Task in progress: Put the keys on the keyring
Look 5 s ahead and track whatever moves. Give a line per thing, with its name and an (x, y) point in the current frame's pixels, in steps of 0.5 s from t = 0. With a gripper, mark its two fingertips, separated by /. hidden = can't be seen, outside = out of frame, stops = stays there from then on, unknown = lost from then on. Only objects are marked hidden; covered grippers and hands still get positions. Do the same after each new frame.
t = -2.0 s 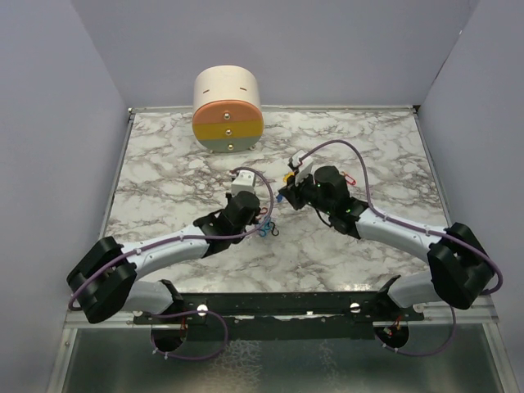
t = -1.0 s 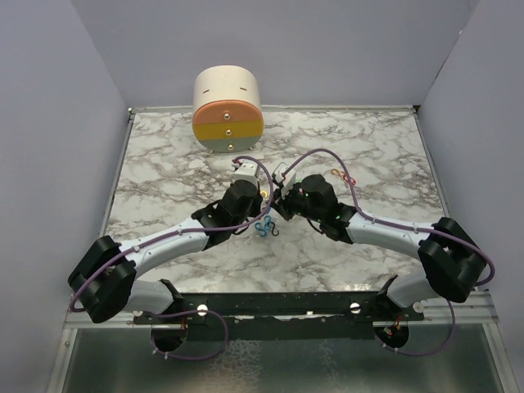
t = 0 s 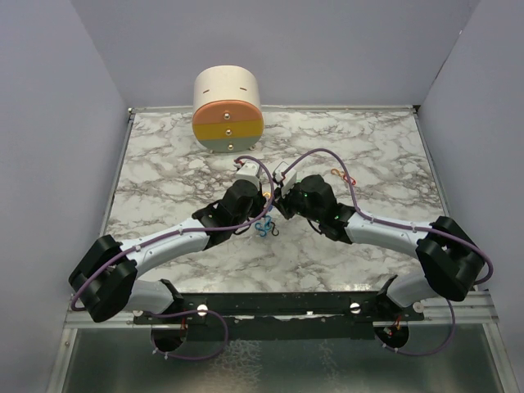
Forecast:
key with blue tag: (270, 206) (271, 205) (273, 204) (276, 202) (282, 196) (300, 191) (320, 186) (323, 186) hidden hidden hidden
orange carabiner keyring: (266, 195) (266, 196) (267, 198) (267, 198) hidden hidden (329, 177) hidden hidden hidden hidden
robot's left gripper: (264, 198)/(264, 199) (264, 200)/(264, 200) (264, 201)/(264, 201) (259, 200)/(269, 202) (236, 201)/(263, 204) (230, 204)/(258, 206) (236, 208)/(263, 211) (236, 209)/(263, 212) (235, 216)/(261, 219) stops
robot's right gripper: (269, 201)/(270, 200) (270, 199)/(271, 198) (271, 198)/(272, 197) (273, 195)/(274, 195) (280, 190)/(281, 189) (316, 171)/(317, 171) (336, 173)/(340, 173) (309, 173)/(318, 171) (293, 176)/(300, 175) stops

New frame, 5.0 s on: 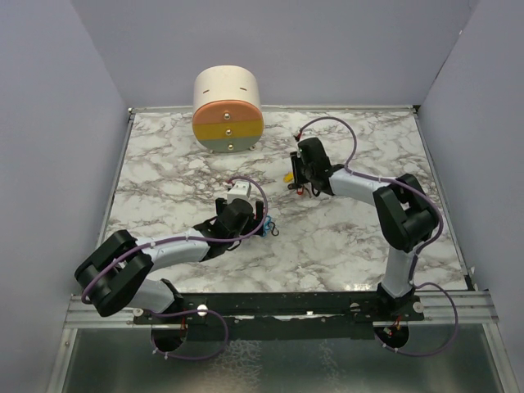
key with yellow tag: (289, 176) (289, 176) (289, 176) (290, 177) (291, 177) (298, 176) (297, 185) stops
robot's left gripper: (236, 216)/(262, 219) (236, 217)/(261, 220) (236, 217)/(261, 220) (235, 217)/(261, 220) (235, 217)/(261, 220) (235, 217)/(261, 220) (239, 213)/(263, 217) (241, 208)/(264, 212) (242, 209)/(263, 213) (248, 208)/(263, 212) (252, 209)/(263, 212)
robot's right gripper: (295, 174)/(302, 172) (293, 171)/(300, 169) (289, 170)/(295, 168) (290, 171)/(292, 171) (292, 172)/(293, 171) (297, 168)/(298, 168) (299, 177)/(300, 176) stops

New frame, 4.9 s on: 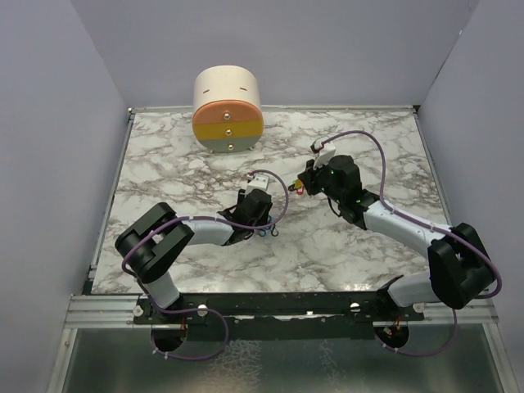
key with yellow tag: (298, 183) (293, 186) (286, 193) (279, 198) (274, 202) (272, 204) (270, 204) (270, 204) (270, 205) (269, 205) hidden
robot's left gripper: (250, 209)/(263, 212) (259, 210)/(260, 210) (257, 209)/(258, 209) (262, 197)/(262, 197) (262, 195)/(263, 195) (265, 194)/(265, 194) (265, 193)/(266, 194) (265, 193)/(266, 194) (265, 193)/(266, 193) (263, 191)/(264, 192) (261, 191)/(264, 191)
robot's right gripper: (299, 175)/(299, 175) (298, 176)/(299, 175) (290, 182)/(290, 182) (277, 190)/(278, 189) (272, 196)/(273, 195) (270, 198)/(271, 197) stops

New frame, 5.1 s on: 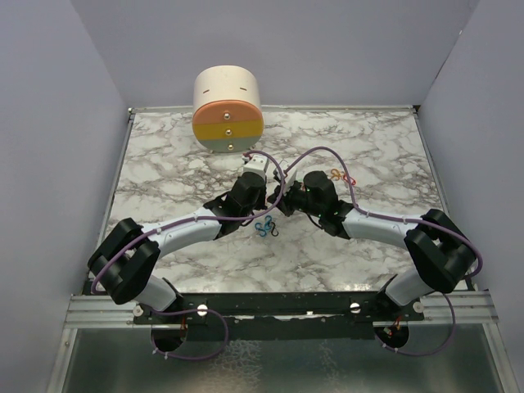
robot's left gripper: (261, 191)/(264, 191) (261, 190)/(264, 191) (260, 189)/(263, 190) (260, 183)/(264, 183) stops
robot's right gripper: (267, 199)/(268, 198) (272, 194)/(272, 193) (269, 197)/(275, 192) (266, 206)/(273, 199) (265, 208)/(275, 196) (256, 211)/(267, 198) (254, 203)/(264, 193) (255, 197)/(263, 189) (257, 193)/(264, 188) (262, 192)/(263, 191) (267, 197)/(268, 196)

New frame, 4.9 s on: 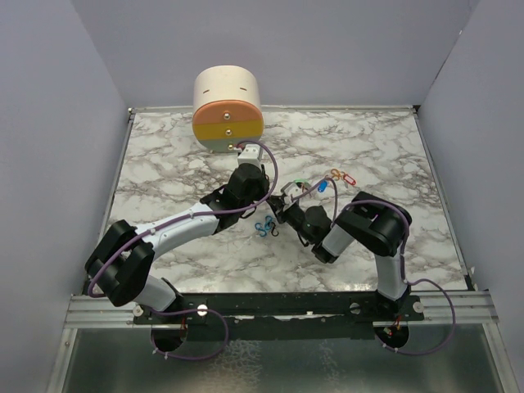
key with yellow tag: hidden (273, 196) (276, 165) (304, 150) (315, 160) (314, 160) (314, 160) (314, 160) hidden hidden hidden
key with black tag: (295, 187) (295, 187) hidden (295, 187) (295, 187) (295, 187) (295, 187) (295, 187) (294, 187) (286, 191) (280, 195)
robot's left gripper: (263, 181)/(267, 181) (258, 180)/(269, 180) (249, 177)/(261, 177) (244, 177)/(259, 177) (237, 194)/(260, 195) (237, 195)/(263, 196) stops
robot's right gripper: (266, 196)/(267, 195) (270, 198)/(271, 197) (270, 166)/(271, 166) (304, 151)/(305, 151) (316, 164)/(317, 164) (312, 163)/(325, 163) (308, 173)/(321, 172) (297, 183)/(309, 181) (294, 183)/(304, 182) (282, 188)/(290, 186) (279, 189)/(287, 187)

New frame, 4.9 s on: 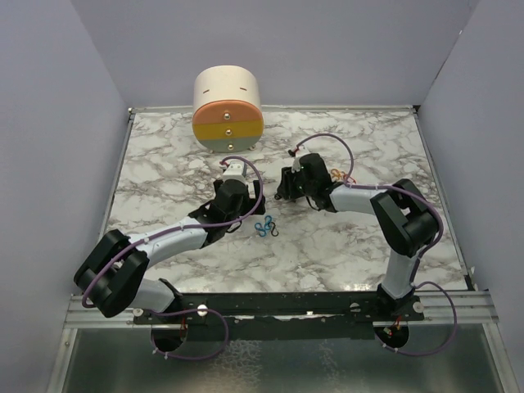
key with black tag: (280, 195) (280, 194) (279, 195) (268, 205) stops
robot's left gripper: (238, 197)/(264, 198) (238, 197)/(264, 198) (238, 197)/(264, 198) (237, 198)/(263, 199) (226, 194)/(253, 194) (235, 206)/(260, 207) (242, 225)/(268, 229) (239, 230)/(264, 233) (238, 228)/(263, 232) (231, 225)/(258, 228) (233, 226)/(258, 229)
robot's right gripper: (278, 190)/(286, 187) (284, 188)/(296, 185) (282, 189)/(293, 187) (263, 195)/(273, 191) (266, 195)/(276, 191) (280, 185)/(293, 181) (289, 180)/(311, 176) stops

